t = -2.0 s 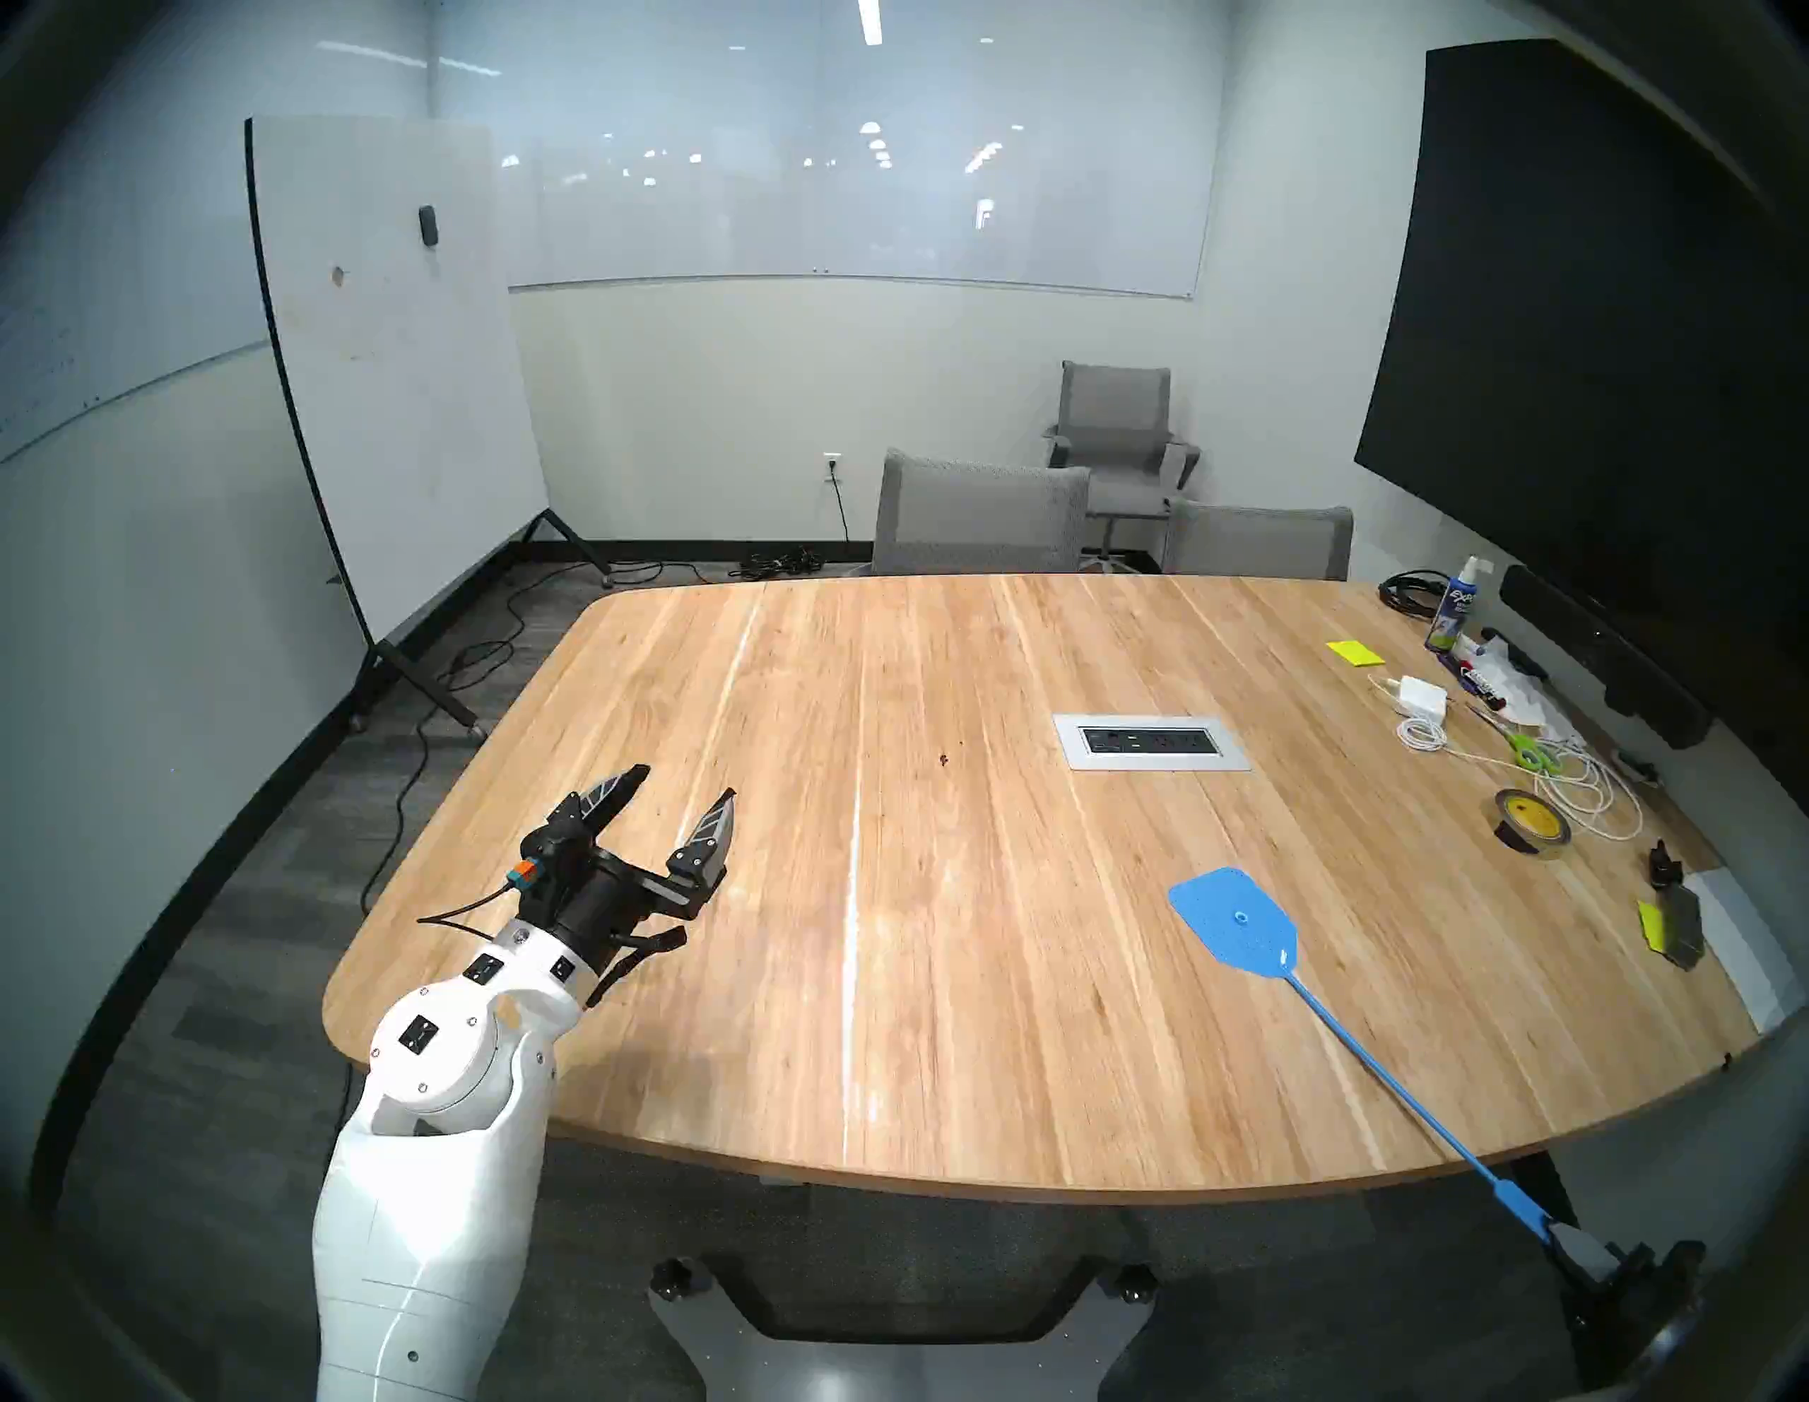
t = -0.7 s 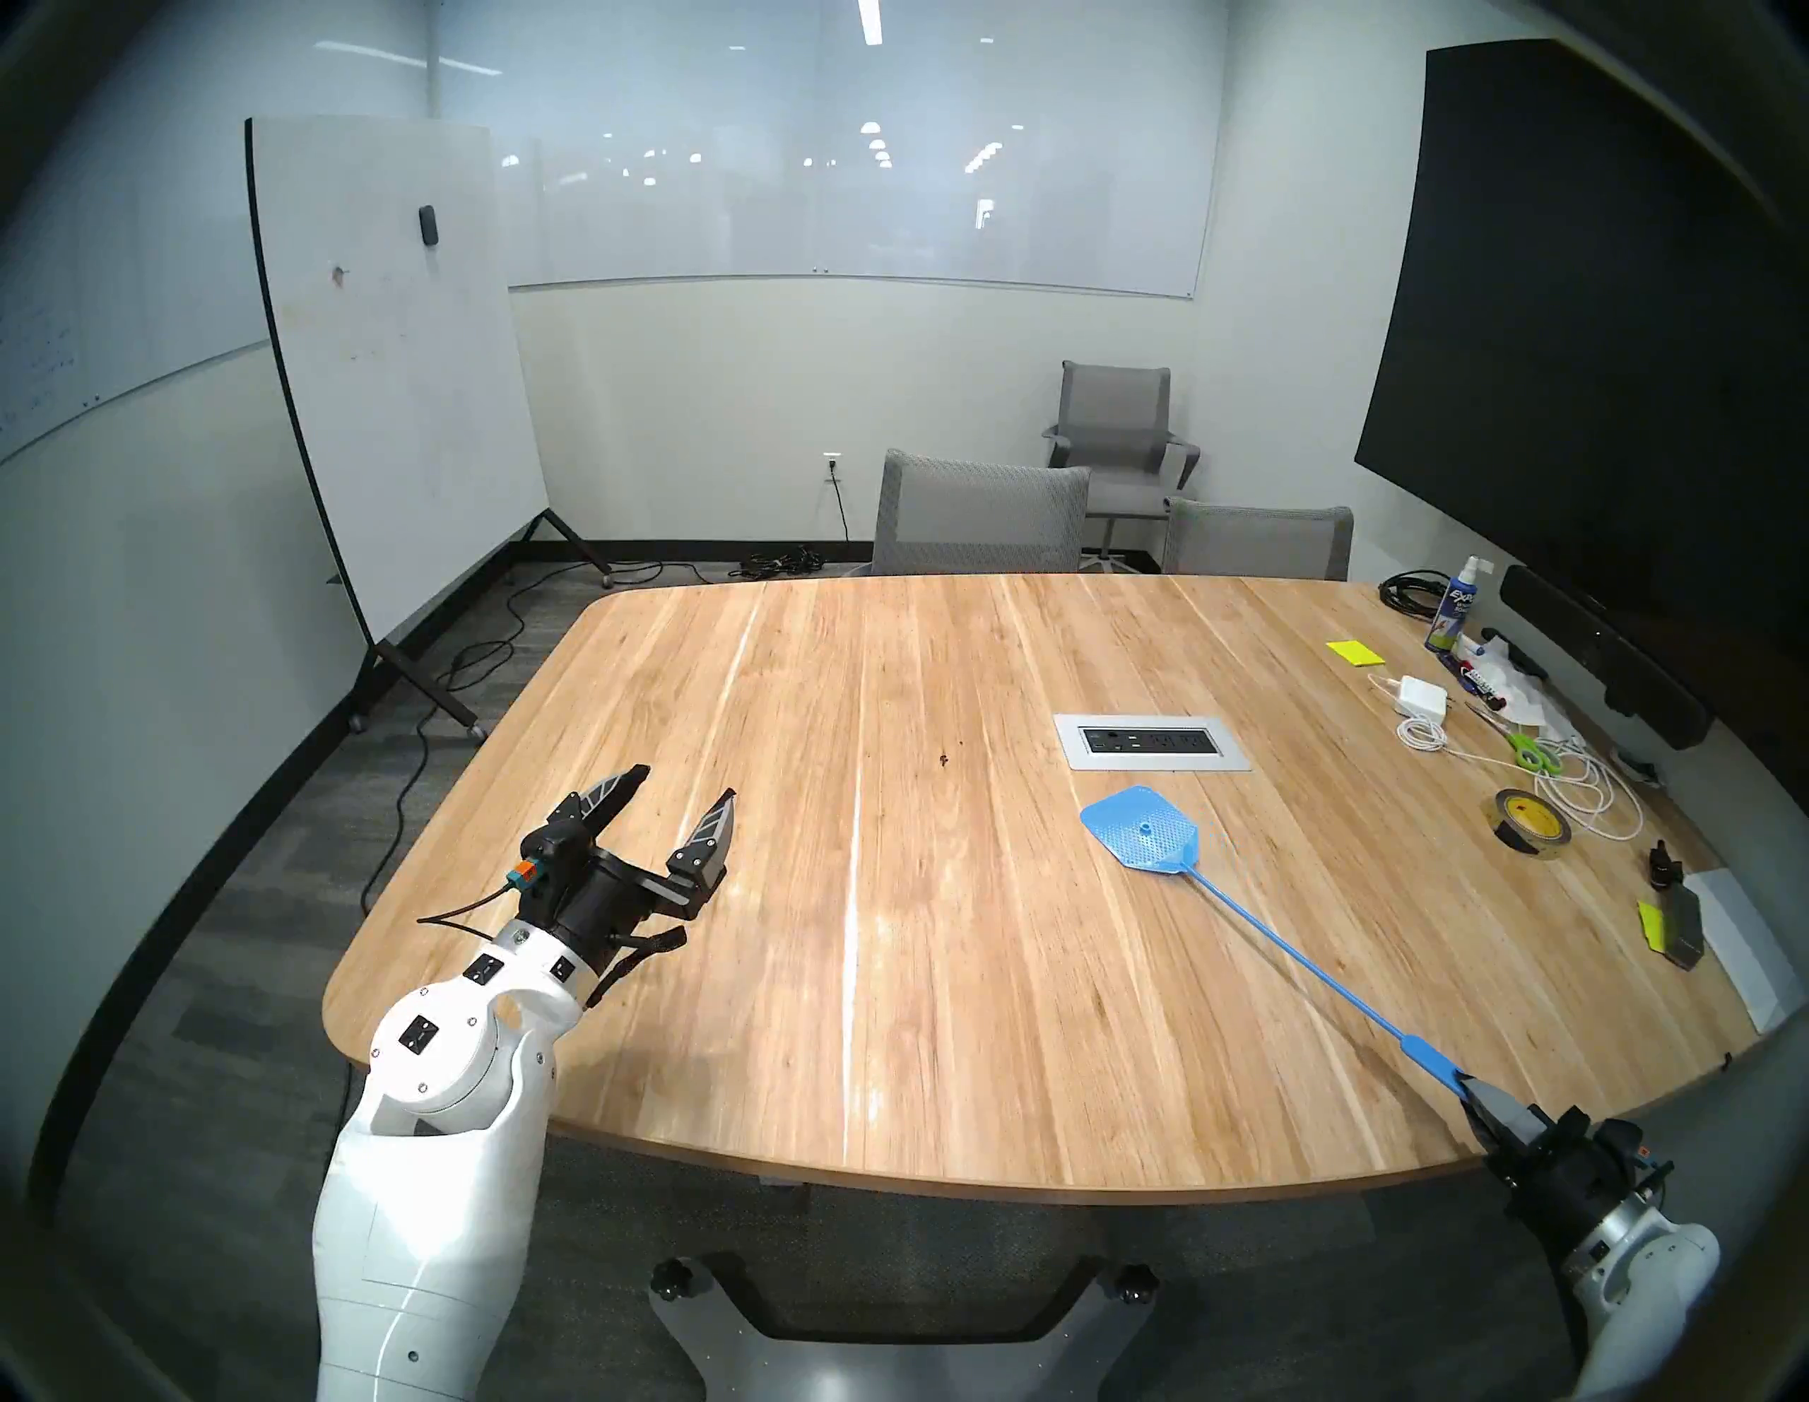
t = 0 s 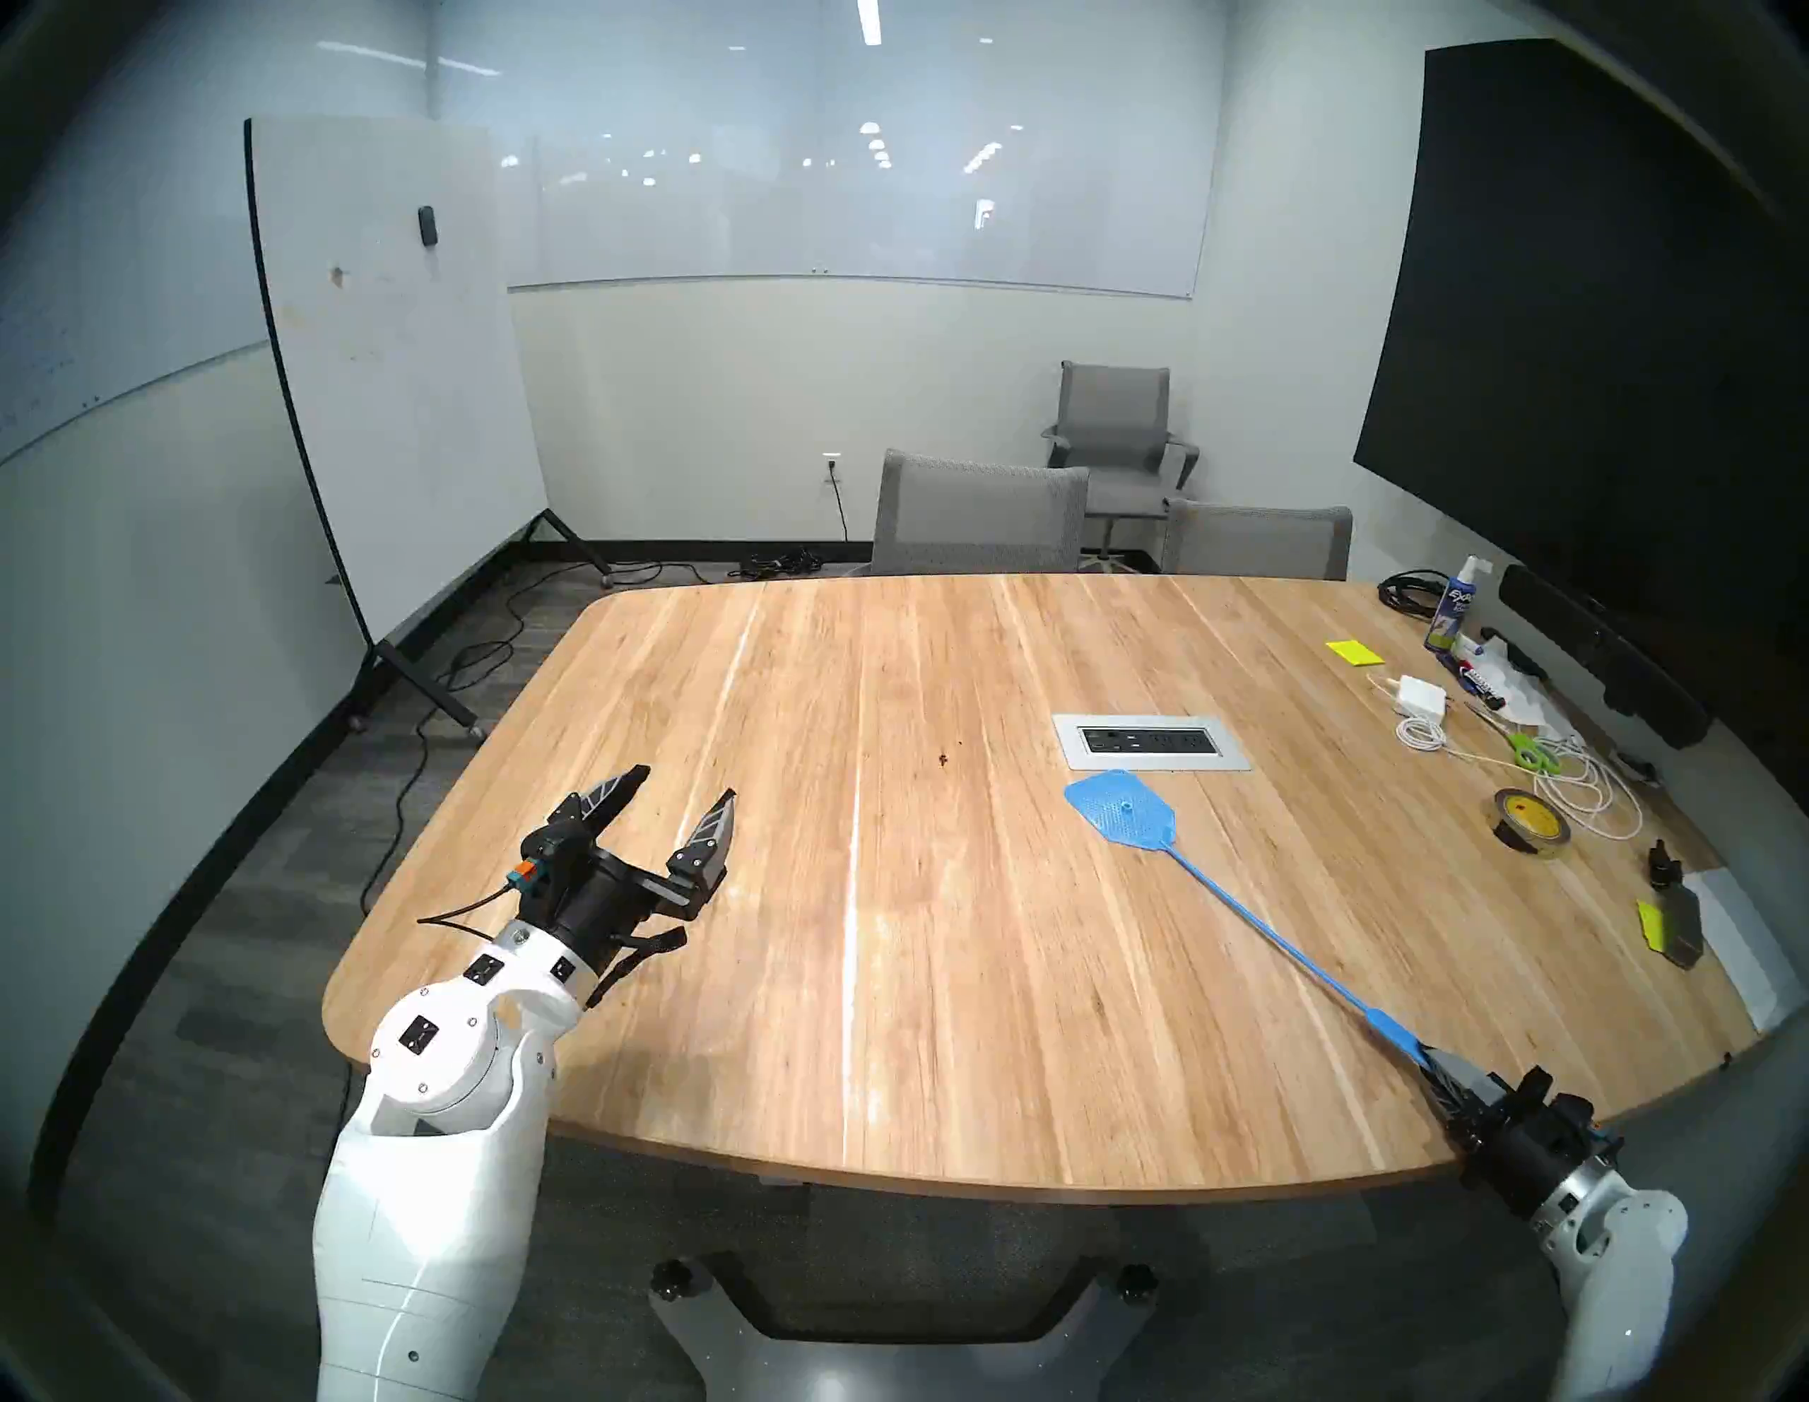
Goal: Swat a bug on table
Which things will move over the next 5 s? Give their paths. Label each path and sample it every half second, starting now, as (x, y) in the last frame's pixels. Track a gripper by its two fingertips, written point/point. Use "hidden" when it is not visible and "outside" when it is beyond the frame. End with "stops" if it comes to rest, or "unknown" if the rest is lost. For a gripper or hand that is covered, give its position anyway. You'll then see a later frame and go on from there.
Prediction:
blue fly swatter: (1232, 905) (1238, 894) (1319, 783) (1301, 743) (1278, 731) (1231, 726) (1185, 721) (1144, 714) (1159, 690) (1152, 651) (1089, 723)
robot's right gripper: (1416, 1055)/(1417, 1052) (1423, 1045)/(1424, 1043) (1529, 955)/(1531, 952) (1521, 945)/(1524, 942) (1497, 926)/(1500, 923) (1448, 900)/(1451, 896) (1427, 892)/(1431, 889) (1361, 875)/(1363, 872) (1381, 840)/(1384, 837) (1366, 801)/(1369, 797) (1278, 835)/(1280, 832)

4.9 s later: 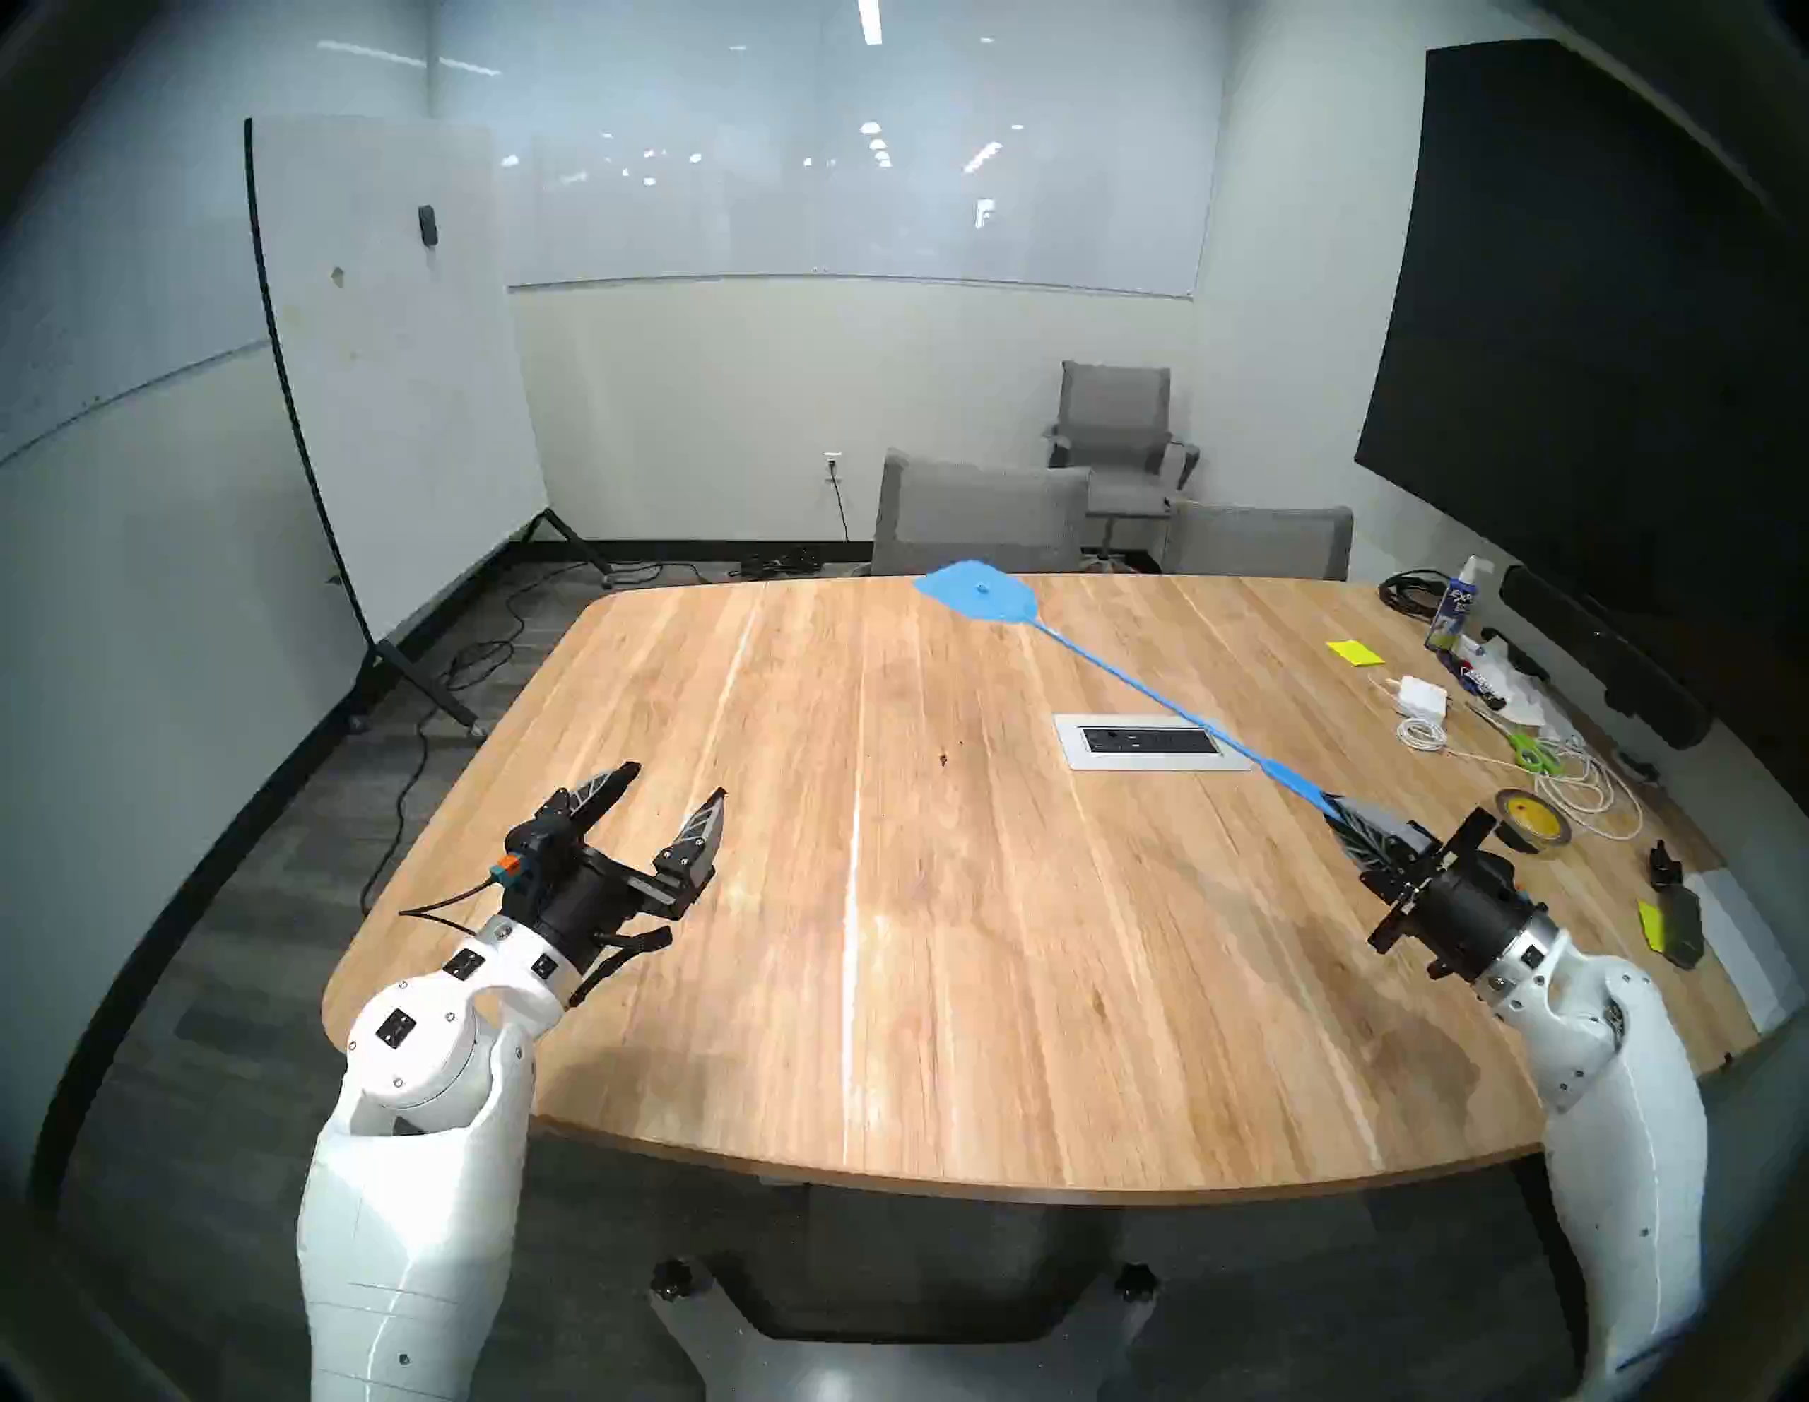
blue fly swatter: (1111, 670) (1058, 819) (1116, 750) (1147, 672) (1134, 689) (1098, 798) (1136, 721) (1167, 629) (1167, 608) (1083, 811) (1080, 789)
small dark bug: (941, 758) hidden hidden (978, 741) (978, 741) hidden (978, 741) (978, 741) (978, 741) hidden hidden
robot's right gripper: (1318, 807)/(1320, 804) (1233, 923)/(1233, 920) (1304, 825)/(1304, 821) (1357, 767)/(1358, 764) (1322, 794)/(1323, 791) (1272, 886)/(1271, 883) (1322, 784)/(1322, 782) (1391, 728)/(1392, 726) (1378, 732)/(1380, 729) (1270, 884)/(1269, 882) (1276, 841)/(1276, 840)

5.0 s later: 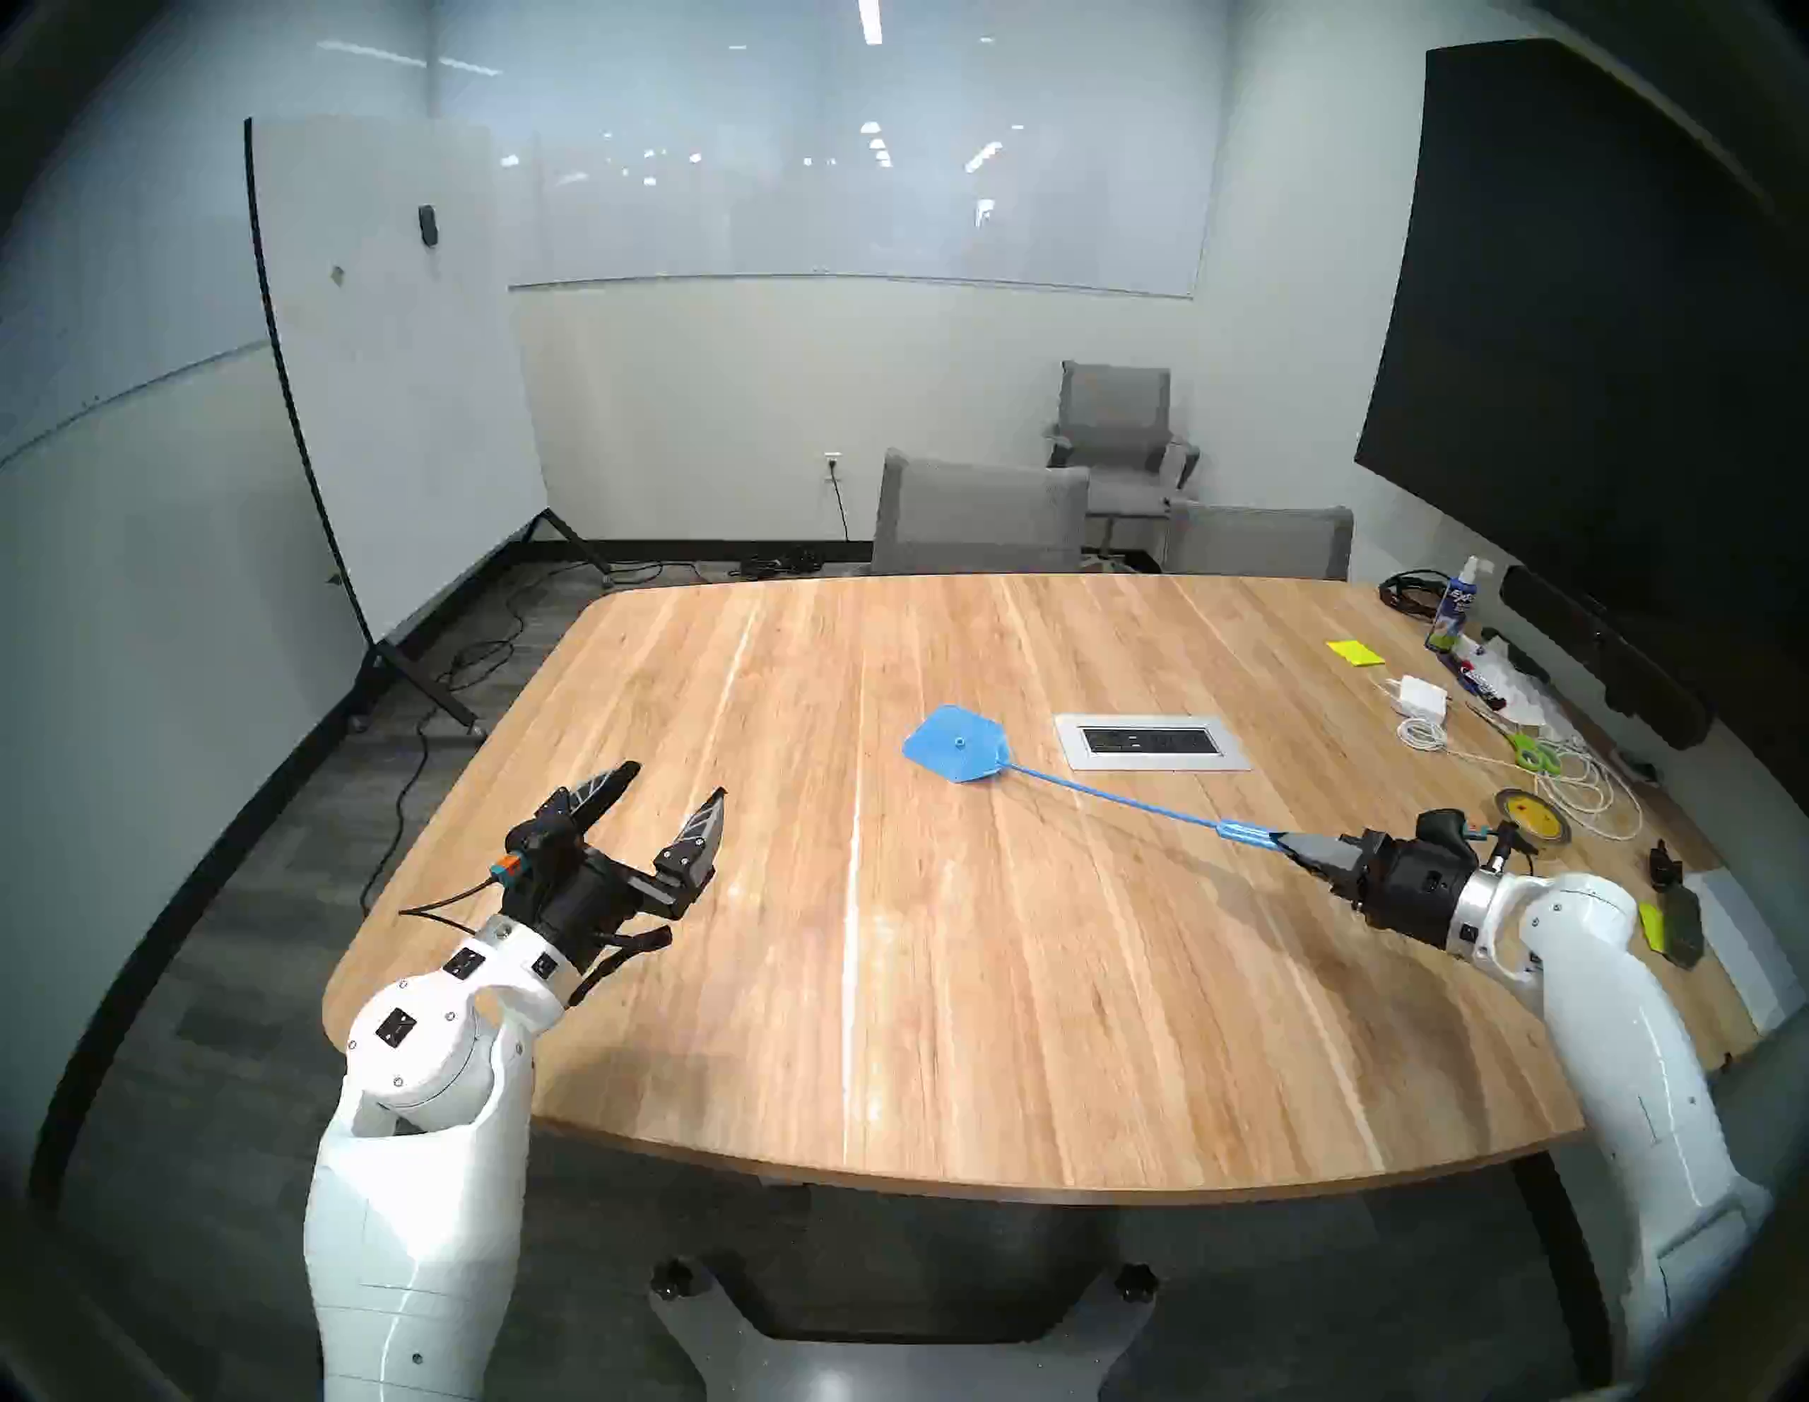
blue fly swatter: (1080, 789) (1134, 758) (1189, 728) (1236, 701) (1255, 684) (1266, 681) (1270, 709) (1272, 772) (1232, 800) stops
robot's right gripper: (1276, 841)/(1276, 840) (1354, 755)/(1354, 753) (1376, 795)/(1377, 792) (1404, 795)/(1405, 792) (1415, 795)/(1417, 792) (1415, 799)/(1417, 797) (1418, 799)/(1420, 797) (1407, 823)/(1436, 772) (1395, 825)/(1421, 765) (1351, 839)/(1378, 779) (1283, 835)/(1309, 772)

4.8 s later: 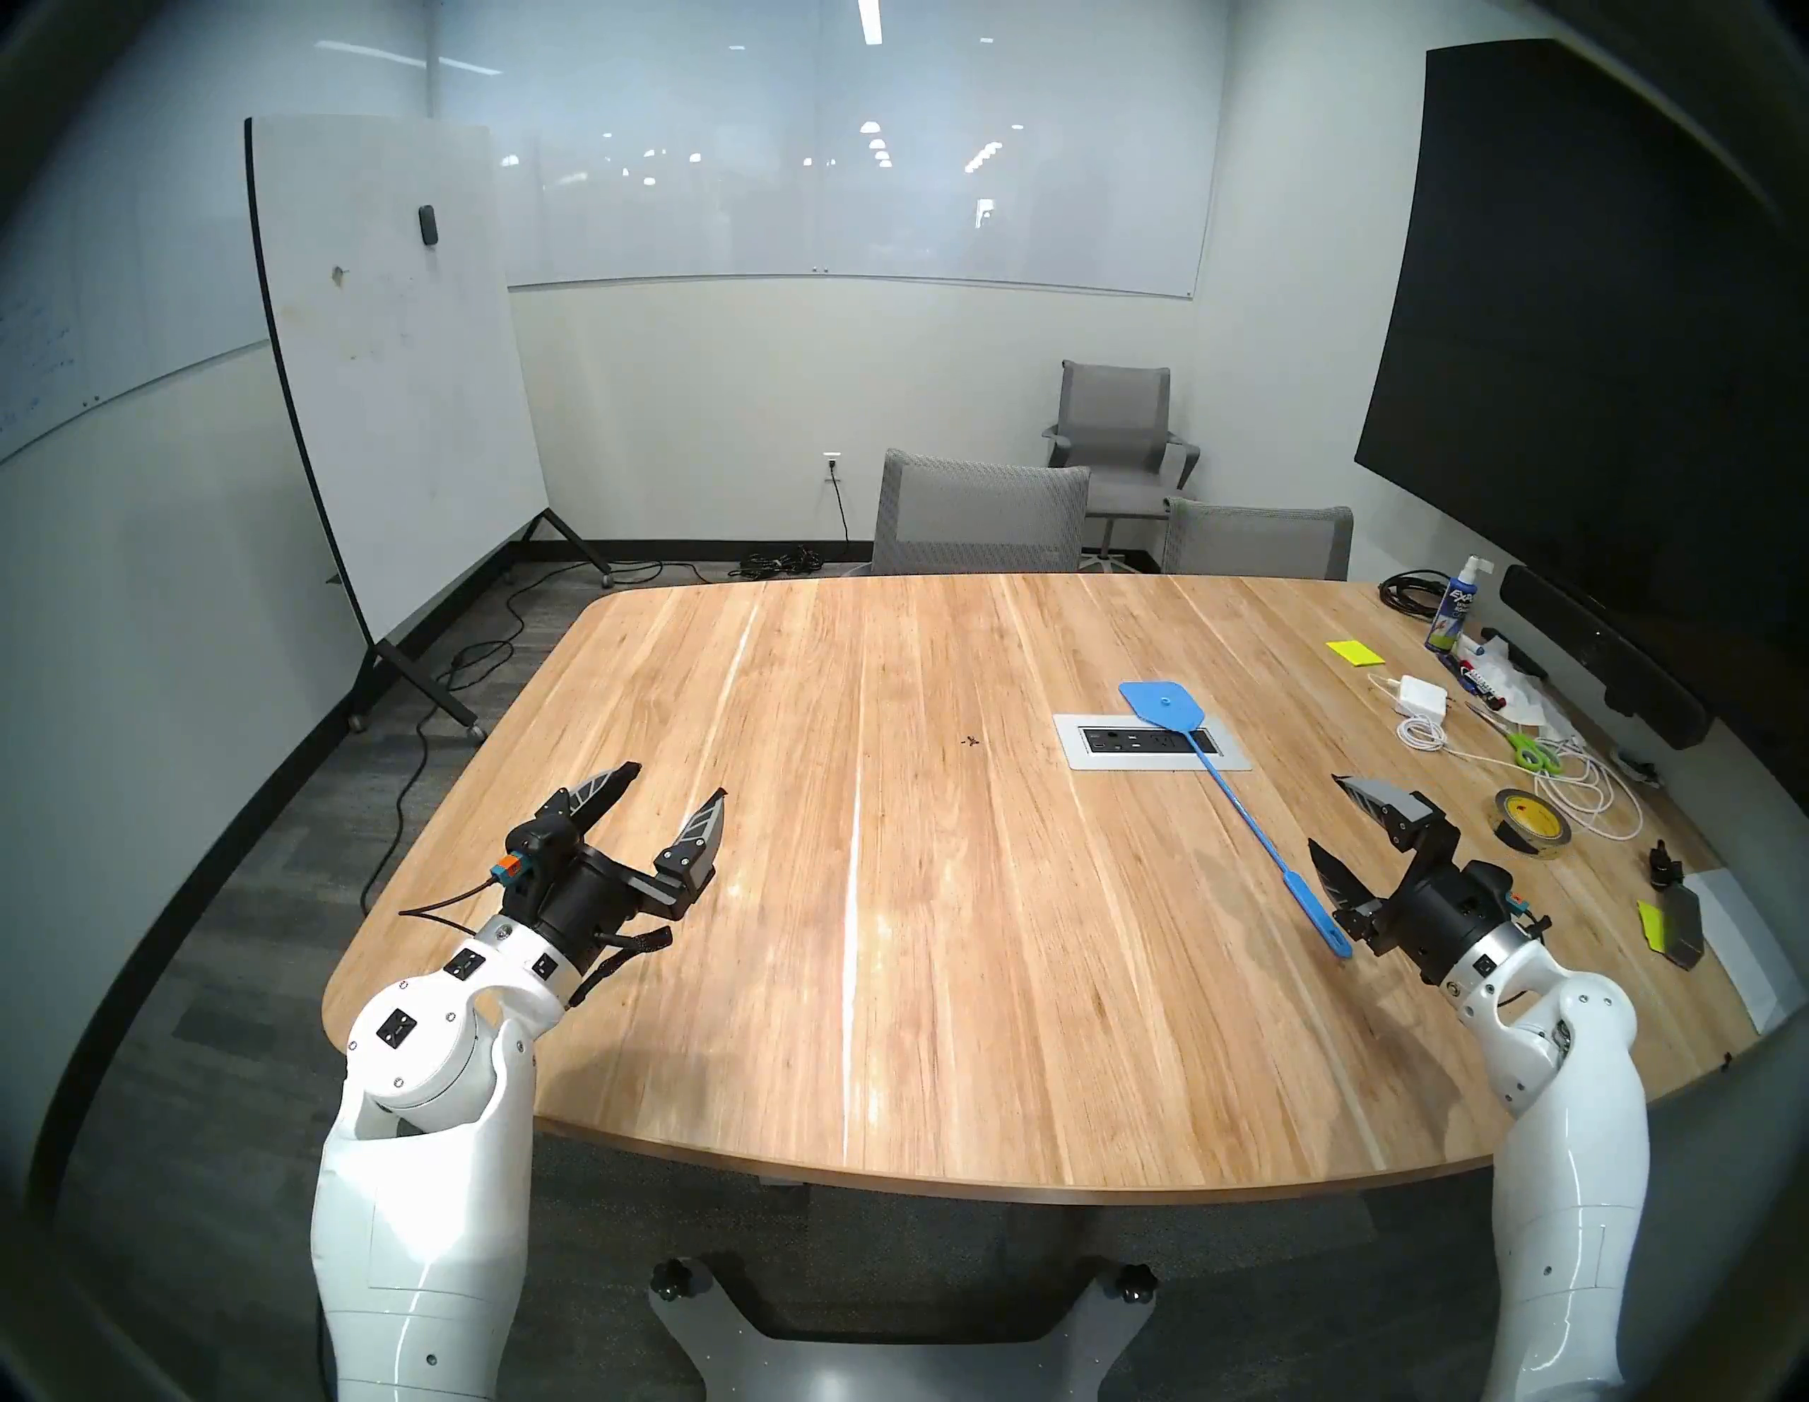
robot's right gripper: (1307, 842)/(1332, 781) (1281, 823)/(1312, 758) (1275, 823)/(1311, 754) (1247, 823)/(1278, 751) (1260, 808)/(1288, 737) (1254, 822)/(1254, 757) (1265, 816)/(1240, 764) (1285, 813)/(1241, 780) (1313, 820)/(1253, 806) (1336, 772)/(1267, 775) (1335, 741)/(1259, 755)

